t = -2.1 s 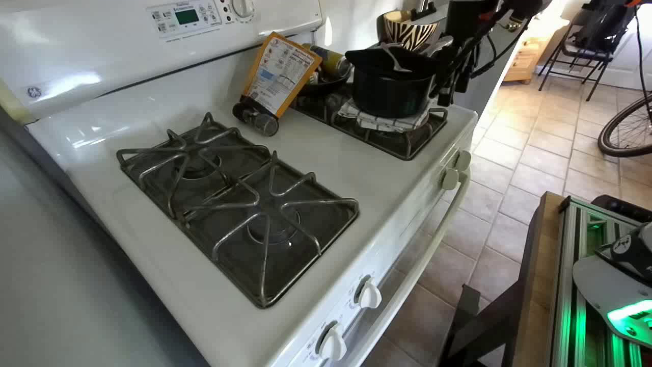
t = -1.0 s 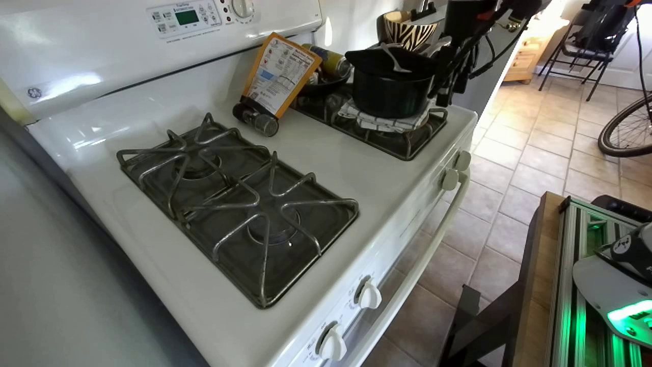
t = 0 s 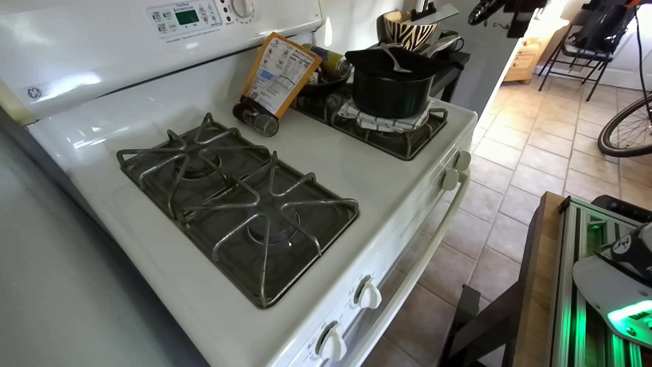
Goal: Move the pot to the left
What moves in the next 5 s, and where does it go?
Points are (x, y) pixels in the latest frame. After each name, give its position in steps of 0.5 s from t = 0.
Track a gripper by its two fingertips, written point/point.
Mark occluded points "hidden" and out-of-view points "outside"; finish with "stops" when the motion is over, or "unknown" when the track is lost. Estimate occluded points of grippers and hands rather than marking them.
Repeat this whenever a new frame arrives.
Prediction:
gripper: (510, 12)/(514, 36) outside outside outside outside outside/(516, 4) (438, 10)/(476, 21) (444, 28)/(480, 37) (429, 34)/(464, 44) (424, 34)/(460, 45) (423, 34)/(459, 45)

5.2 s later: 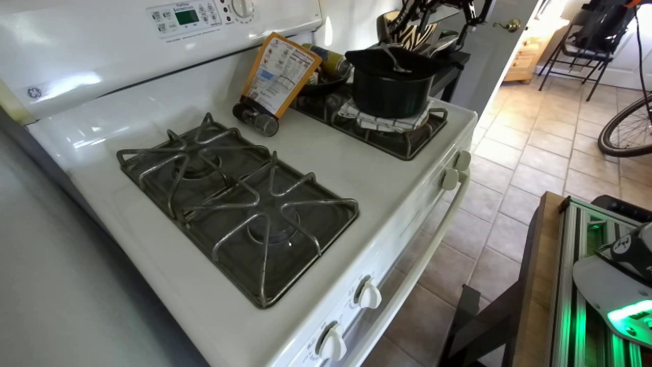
black saucepan with metal handle: (393, 86) (393, 86) (393, 86) (393, 86) (393, 86) (393, 87) (392, 87) (391, 85) (389, 80) (383, 69) (366, 52)
black potholder: (394, 63) (394, 63) (393, 63) (390, 64) (391, 64) (389, 64) (388, 65) (387, 64) (385, 58) (378, 43) (362, 21)
metal spoon: (395, 61) (395, 61) (393, 61) (390, 61) (391, 61) (390, 62) (389, 62) (387, 61) (385, 55) (379, 40) (363, 19)
gripper: (423, 34)/(459, 45) (425, 44)/(461, 53) (426, 59)/(459, 69) (419, 65)/(441, 72) (429, 69)/(431, 70) (428, 66)/(430, 67) (426, 70)/(428, 71) (425, 66)/(427, 67) (428, 51)/(429, 52) (428, 44)/(430, 44) (412, 20)/(414, 20)

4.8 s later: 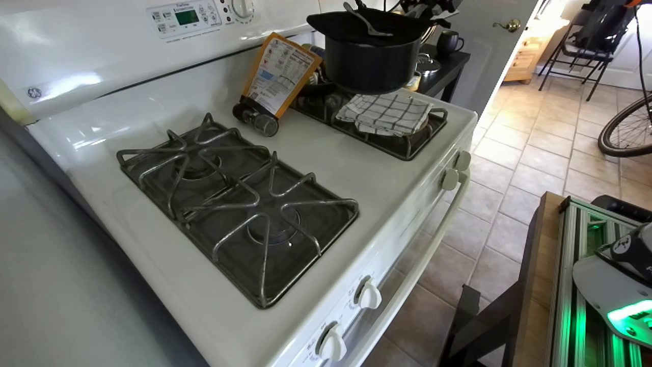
black saucepan with metal handle: (372, 56) (358, 47) (353, 63) (349, 80) (323, 120) (302, 147) (291, 165) (286, 175) (282, 181) (280, 184) (279, 186)
black potholder: (368, 26) (353, 12) (347, 28) (341, 46) (309, 89) (286, 119) (275, 140) (269, 150) (264, 157) (264, 161) (265, 164)
metal spoon: (368, 23) (355, 12) (350, 26) (345, 42) (317, 84) (295, 115) (283, 134) (277, 144) (272, 152) (271, 156) (271, 158)
gripper: (418, 29)/(420, 29) (405, 15)/(407, 15) (403, 23)/(406, 23) (396, 37)/(399, 37) (367, 73)/(370, 73) (354, 95)/(356, 96) (342, 113)/(345, 113) (337, 126)/(340, 126) (334, 131)/(336, 132) (333, 137)/(335, 137) (329, 134)/(336, 136)

